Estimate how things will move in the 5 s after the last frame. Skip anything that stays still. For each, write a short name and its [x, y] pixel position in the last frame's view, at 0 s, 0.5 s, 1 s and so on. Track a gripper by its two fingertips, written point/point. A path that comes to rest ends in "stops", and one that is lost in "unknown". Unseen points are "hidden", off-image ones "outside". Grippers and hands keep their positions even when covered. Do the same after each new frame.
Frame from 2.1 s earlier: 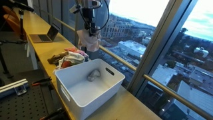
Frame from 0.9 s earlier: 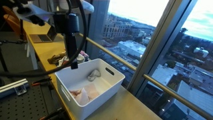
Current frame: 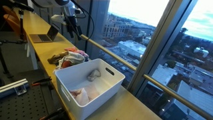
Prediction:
cream towel: [71, 60] [71, 60] [71, 60] [71, 60] [71, 60] [71, 60] [71, 58] [72, 56] [73, 46] [75, 31] [77, 17]
purple checkered cloth: [84, 60] [84, 60] [84, 60] [84, 60] [84, 60] [84, 61] [84, 59] [83, 58] [83, 54] [83, 48] [83, 41]
dark navy garment: [85, 59] [85, 59] [85, 59] [85, 59] [85, 59] [84, 60] [83, 59] [82, 58] [82, 51] [82, 40] [82, 30]
gripper: [80, 40]/[73, 38] [80, 46]/[74, 43] [82, 51]/[76, 49] [81, 50]/[76, 48] [83, 57]/[78, 55] [82, 67]/[77, 64] [81, 68]/[77, 65] [81, 60]/[80, 60] [81, 48]/[81, 48] [82, 33]/[82, 33] [89, 13]/[89, 13]

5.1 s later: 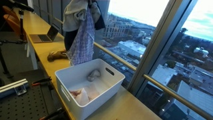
cream towel: [77, 15] [85, 3] [100, 1] [100, 3] [96, 7] [79, 4] [80, 6] [90, 9] [94, 19] [93, 41] [91, 71]
purple checkered cloth: [83, 41] [93, 40] [111, 50] [111, 51] [110, 53] [95, 46] [91, 45] [97, 50] [97, 60] [92, 67] [86, 72]
dark navy garment: [82, 28] [92, 21] [105, 19] [108, 21] [105, 25] [86, 19] [86, 21] [94, 28] [93, 42] [93, 56] [93, 70]
gripper: [90, 10]/[90, 10] outside outside outside outside outside outside outside [109, 12]/[109, 12] [107, 27]/[104, 28] [108, 19]/[99, 22]

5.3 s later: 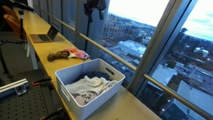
purple checkered cloth: [83, 75] [83, 75] [83, 75] [83, 75] [83, 75] [84, 76] [84, 76] [84, 76] [85, 75] [86, 75] [90, 75]
red plush radish with green leaves: hidden hidden hidden hidden hidden hidden hidden hidden hidden [89, 57] [96, 53]
gripper: [102, 20]/[92, 23] [87, 38]/[78, 38] [77, 52]/[68, 51] [75, 60]/[65, 58] [76, 67]/[66, 67] [77, 74]/[66, 74] [75, 78]/[65, 77] [73, 78]/[68, 78] [77, 70]/[75, 70] [88, 59]/[86, 59] [94, 55]/[91, 55]

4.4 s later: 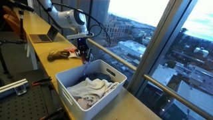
purple checkered cloth: [85, 75] [89, 75] hidden hidden hidden hidden hidden hidden hidden hidden hidden
red plush radish with green leaves: [87, 58] [94, 54] [90, 64] [85, 75] stops
gripper: [86, 61]/[84, 61] [94, 54]/[92, 54] [95, 58]/[86, 59] [94, 53]/[82, 55] [82, 45]/[73, 46] [74, 46]/[66, 44] [65, 50]/[57, 48] [66, 53]/[59, 51] [66, 53]/[59, 51] [66, 50]/[59, 48] [64, 52]/[57, 50]

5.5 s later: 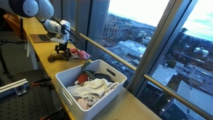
brown plush animal: [59, 57] [59, 58] [60, 59] [64, 59] [73, 52] [81, 53] [88, 62] [88, 88] stops
gripper: [66, 57]/[58, 55] [65, 59]/[60, 58] [63, 61]/[61, 60] [68, 61]/[66, 60] [78, 53]/[76, 52] [88, 45]/[85, 45] [93, 45]/[87, 45] [92, 34]/[82, 36] [83, 33]/[74, 35] [81, 36]/[73, 36] [78, 43]/[70, 42]

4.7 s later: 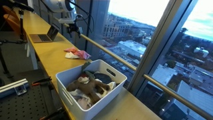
pink and white cloth: [77, 54] [77, 54] [77, 54] [77, 55] [77, 55] [80, 55] [84, 54] [88, 53] [91, 46] [96, 40] [99, 37]
gripper: [80, 38]/[72, 38] [77, 44]/[69, 43] [77, 51]/[69, 50] [80, 54]/[73, 54] [78, 58]/[71, 56] [77, 59]/[73, 58] [82, 58]/[82, 58] [89, 50]/[89, 50] [93, 41]/[93, 41] [96, 35]/[96, 35] [101, 30]/[101, 30]

